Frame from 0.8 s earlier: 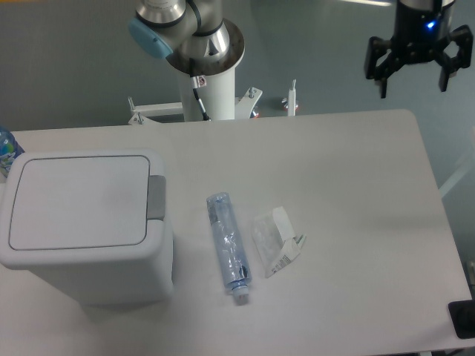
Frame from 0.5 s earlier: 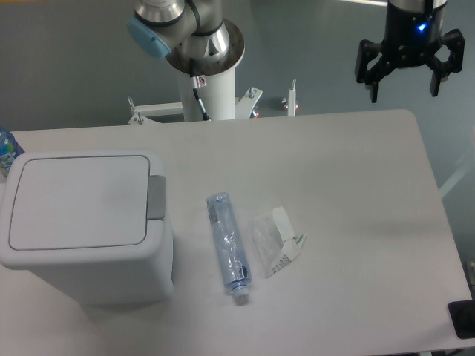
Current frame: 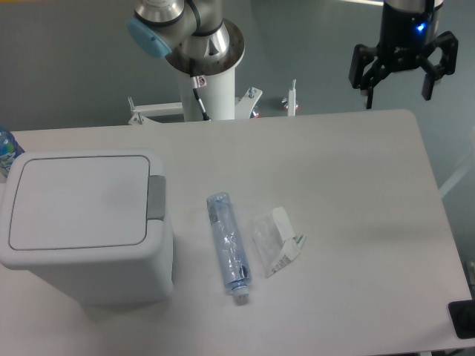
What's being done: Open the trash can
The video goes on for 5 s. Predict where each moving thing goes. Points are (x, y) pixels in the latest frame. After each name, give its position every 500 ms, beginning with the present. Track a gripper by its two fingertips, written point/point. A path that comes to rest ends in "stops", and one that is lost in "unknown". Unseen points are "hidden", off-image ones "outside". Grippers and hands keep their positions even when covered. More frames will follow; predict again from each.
white trash can lid: (79, 202) (79, 202) (79, 202) (79, 202) (79, 202) (79, 202) (79, 202) (79, 202) (79, 202) (57, 196) (24, 188)
gripper: (426, 94)/(371, 104) (396, 113)/(346, 120) (348, 133)/(299, 141) (304, 166)/(254, 169) (259, 188)/(206, 189) (233, 192)/(179, 192) (222, 201)/(169, 200) (218, 202)/(165, 200) (217, 202)/(164, 201) (217, 202)/(164, 201) (220, 200)/(165, 198)

